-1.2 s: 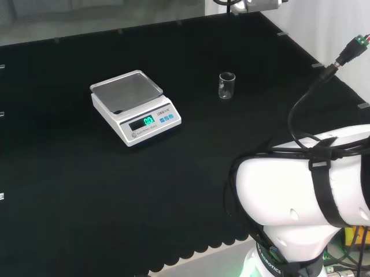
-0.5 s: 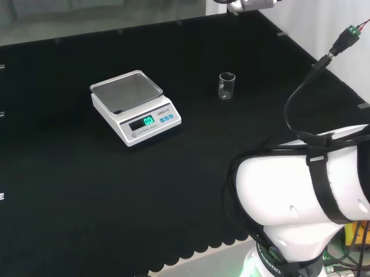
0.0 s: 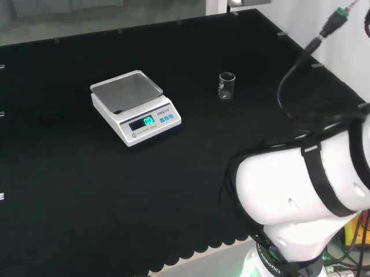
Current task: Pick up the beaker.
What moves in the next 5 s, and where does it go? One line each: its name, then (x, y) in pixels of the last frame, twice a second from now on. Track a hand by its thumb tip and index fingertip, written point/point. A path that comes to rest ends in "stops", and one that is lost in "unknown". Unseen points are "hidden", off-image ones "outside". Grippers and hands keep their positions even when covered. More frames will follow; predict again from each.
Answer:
small clear glass beaker: (227, 85) (227, 85) (227, 85) (227, 85) (227, 85) (227, 85) (227, 85) (227, 86) (223, 86) (218, 85) (215, 80)
white robot hand: outside (188, 13)/(232, 10) (199, 29)/(238, 24) (202, 42)/(239, 38) (203, 56)/(238, 51) (205, 70)/(237, 66) (210, 78)/(239, 75) (215, 86)/(237, 81) (212, 87)/(233, 82) (208, 87)/(228, 82) (203, 82)/(225, 76)

